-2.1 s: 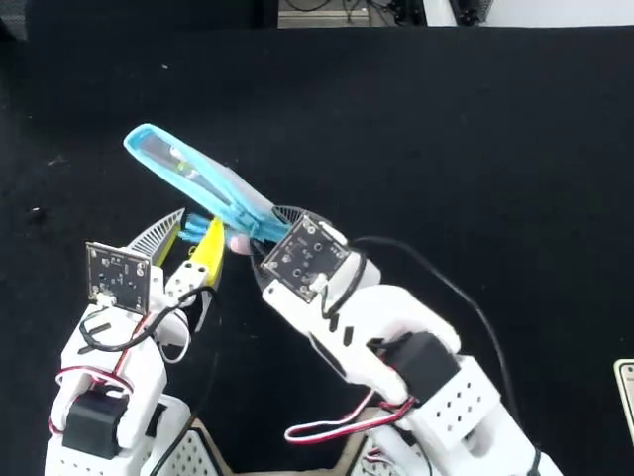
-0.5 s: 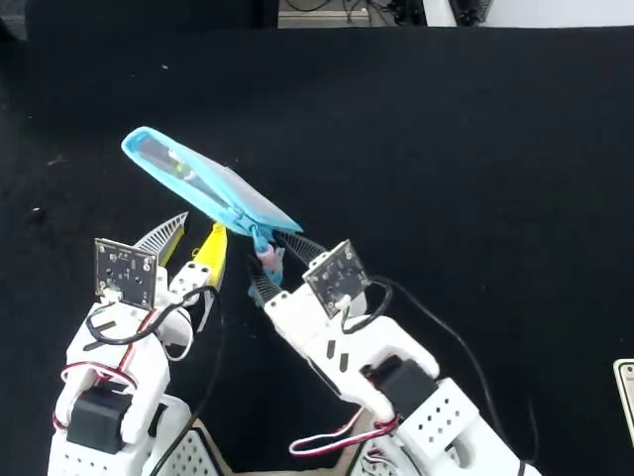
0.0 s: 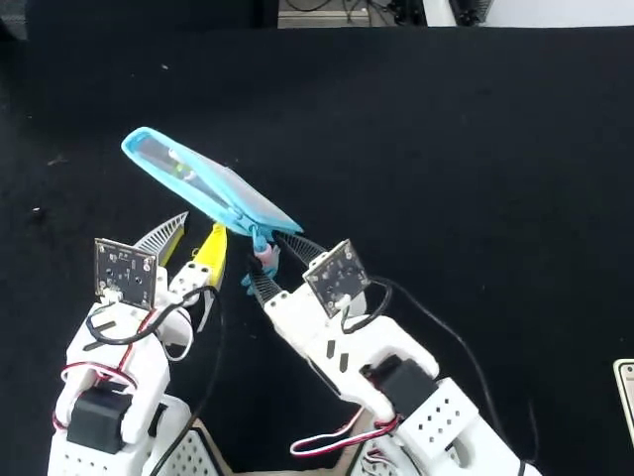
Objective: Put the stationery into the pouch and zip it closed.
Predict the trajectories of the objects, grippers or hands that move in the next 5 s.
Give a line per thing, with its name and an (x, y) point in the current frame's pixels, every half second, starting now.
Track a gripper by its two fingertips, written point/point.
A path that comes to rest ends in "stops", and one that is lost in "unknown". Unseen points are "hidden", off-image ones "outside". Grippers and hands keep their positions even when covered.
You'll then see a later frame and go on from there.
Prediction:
blue mesh zipper pouch: (210, 188) (210, 188) (210, 188) (208, 189) (200, 194) (198, 195) (197, 191) (196, 187) (196, 182) (195, 176) (193, 167)
left gripper: (188, 211)/(220, 221) (188, 211)/(220, 221) (188, 211)/(220, 221) (188, 213)/(220, 223) (185, 224)/(218, 233) (185, 224)/(218, 233) (186, 223)/(229, 234) (188, 222)/(239, 235) (191, 221)/(247, 233) (196, 219)/(253, 231) (193, 199)/(246, 214)
right gripper: (248, 255)/(271, 232) (249, 254)/(271, 234) (250, 254)/(270, 236) (250, 251)/(267, 233) (240, 234)/(254, 209) (234, 211)/(250, 189) (237, 203)/(252, 183) (240, 196)/(254, 176) (243, 191)/(257, 172) (248, 190)/(262, 170) (249, 189)/(263, 170)

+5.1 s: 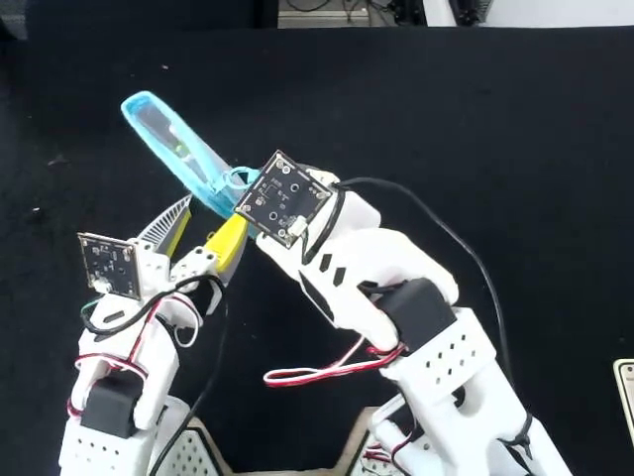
blue mesh zipper pouch: (192, 165) (195, 159) (195, 160) (194, 162) (188, 163) (186, 163) (213, 151) (219, 150) (220, 153) (223, 158) (226, 162)
left gripper: (192, 194)/(244, 210) (197, 198)/(223, 199) (206, 202)/(234, 211) (214, 206)/(244, 222) (211, 203)/(246, 223) (192, 202)/(236, 211) (162, 202)/(209, 207) (166, 202)/(214, 207) (178, 201)/(223, 209) (188, 199)/(224, 213) (199, 198)/(225, 216)
right gripper: (249, 189)/(263, 170) (247, 190)/(261, 171) (243, 194)/(256, 174) (240, 197)/(252, 177) (238, 200)/(249, 179) (236, 199)/(248, 179) (236, 199)/(248, 179) (232, 200)/(245, 180) (229, 203)/(242, 183) (226, 206)/(239, 186) (223, 210)/(236, 190)

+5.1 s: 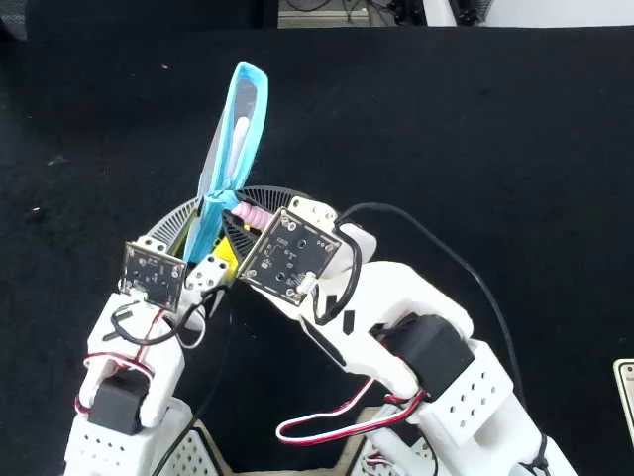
blue mesh zipper pouch: (227, 163) (225, 175) (223, 188) (221, 200) stops
left gripper: (201, 197)/(225, 217) (200, 212)/(222, 226) (199, 226)/(218, 235) (198, 241)/(215, 244) stops
right gripper: (222, 210)/(236, 190) (238, 213)/(250, 196) (254, 216)/(264, 202) (270, 218)/(278, 207) (254, 270)/(274, 235) (217, 266)/(240, 232) (225, 245)/(250, 216) (228, 241)/(247, 221) (225, 244)/(242, 226) (225, 253)/(244, 230) (222, 258)/(242, 231)

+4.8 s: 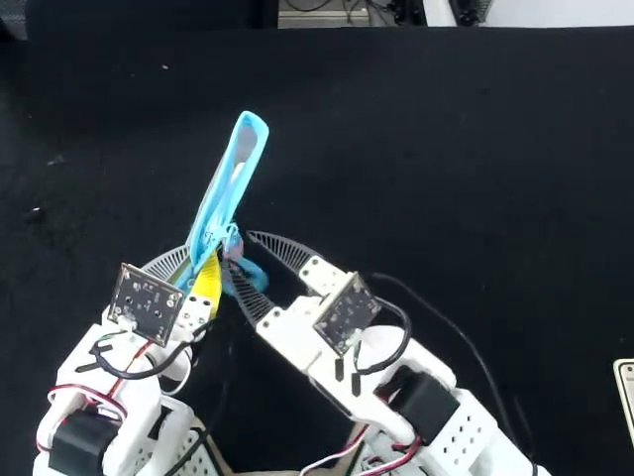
right gripper: (226, 259)/(246, 232) (219, 256)/(240, 229) (218, 252)/(240, 224) (215, 250)/(236, 221) (213, 247)/(232, 219) (216, 245)/(235, 221) (218, 243)/(236, 221) (219, 243)/(237, 221) (223, 239)/(240, 218) (228, 234)/(243, 214) (231, 231)/(243, 213)

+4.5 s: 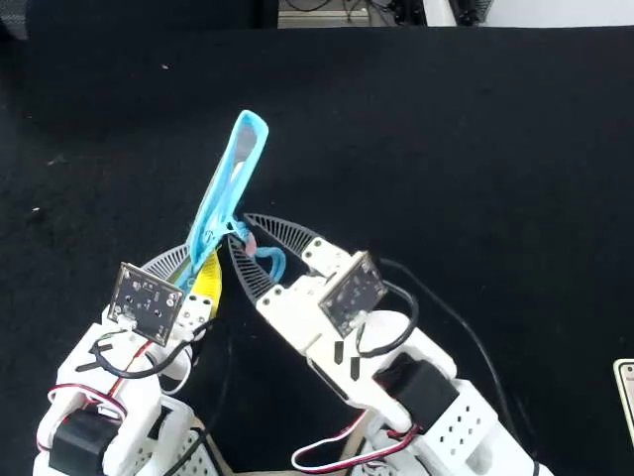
right gripper: (228, 234)/(243, 214) (231, 231)/(243, 213) (233, 229)/(244, 213) (239, 222)/(247, 205) (252, 210)/(262, 192) (264, 192)/(275, 176) (274, 151)/(285, 135) (295, 111)/(308, 98) (300, 99)/(312, 87) (302, 98)/(314, 86) (305, 100)/(317, 89)

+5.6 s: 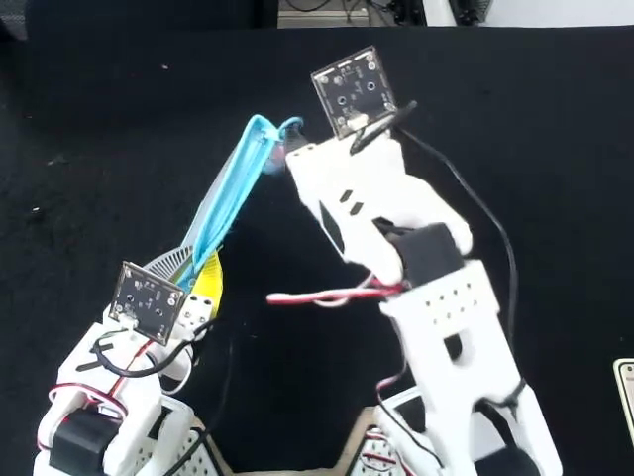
blue mesh zipper pouch: (223, 201) (222, 201) (222, 201) (221, 201) (154, 190) (110, 183) (119, 164) (154, 166) (181, 167) (211, 177) (254, 194)
left gripper: (199, 245)/(215, 248) (198, 244)/(214, 247) (197, 244)/(214, 247) (196, 243)/(213, 246) (130, 207)/(146, 206) (86, 165)/(102, 165) (115, 111)/(129, 112) (163, 106)/(179, 108) (194, 99)/(218, 100) (169, 111)/(209, 112) (154, 134)/(200, 140)
right gripper: (287, 128)/(315, 116) (294, 161)/(316, 152) (301, 194)/(318, 188) (308, 227)/(319, 224) (320, 220)/(329, 218) stops

